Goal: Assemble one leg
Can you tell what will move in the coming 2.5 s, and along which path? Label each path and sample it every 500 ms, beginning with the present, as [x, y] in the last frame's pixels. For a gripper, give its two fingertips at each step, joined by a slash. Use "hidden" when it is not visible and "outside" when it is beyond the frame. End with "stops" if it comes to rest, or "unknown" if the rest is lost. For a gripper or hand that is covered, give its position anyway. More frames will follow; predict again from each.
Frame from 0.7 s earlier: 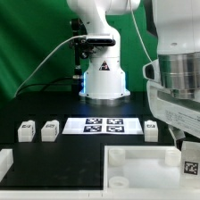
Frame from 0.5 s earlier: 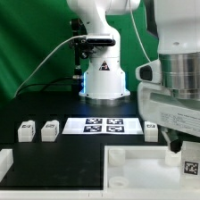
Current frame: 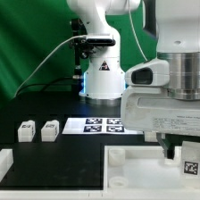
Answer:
gripper: [170, 158]/outside [181, 158]/[198, 163] [187, 155]/[190, 164] [187, 152]/[189, 168] [191, 144]/[194, 162] [195, 137]/[198, 154]

